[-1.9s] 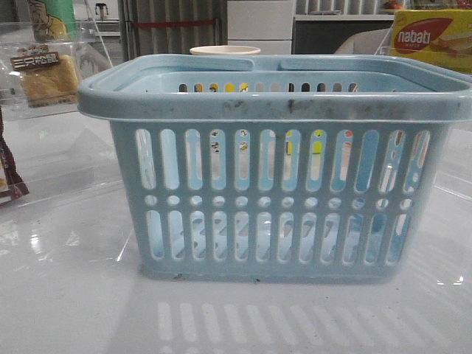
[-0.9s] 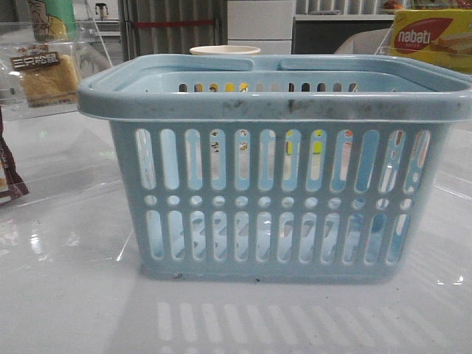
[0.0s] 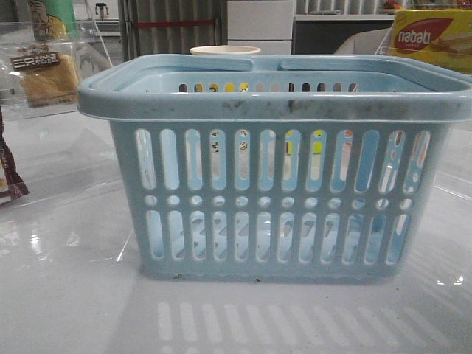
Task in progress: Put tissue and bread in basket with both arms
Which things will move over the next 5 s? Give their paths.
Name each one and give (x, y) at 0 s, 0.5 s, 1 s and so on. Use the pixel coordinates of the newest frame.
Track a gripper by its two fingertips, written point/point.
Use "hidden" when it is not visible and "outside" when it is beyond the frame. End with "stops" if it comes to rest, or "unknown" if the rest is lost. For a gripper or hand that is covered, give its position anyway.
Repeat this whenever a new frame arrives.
black tissue pack: hidden hidden hidden hidden hidden hidden hidden hidden hidden (298, 88) (303, 139)

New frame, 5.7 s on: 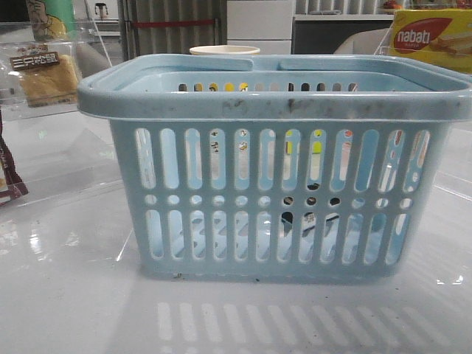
bread in clear wrapper: (44, 76) (45, 76) (45, 75) (46, 75) (51, 74) (55, 63) (89, 25) (186, 6) (244, 55) (242, 101) (225, 137)
left gripper: outside outside outside (53, 71)/(5, 74) (48, 76)/(17, 78) (40, 66)/(25, 68) (33, 26)/(21, 29) outside (236, 27)/(215, 35) outside outside

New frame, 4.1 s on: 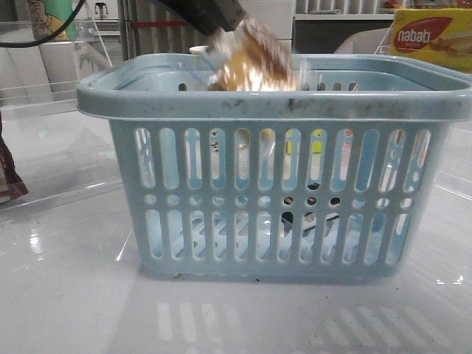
bread in clear wrapper: (255, 74) (238, 110) (221, 146) (207, 176) stops

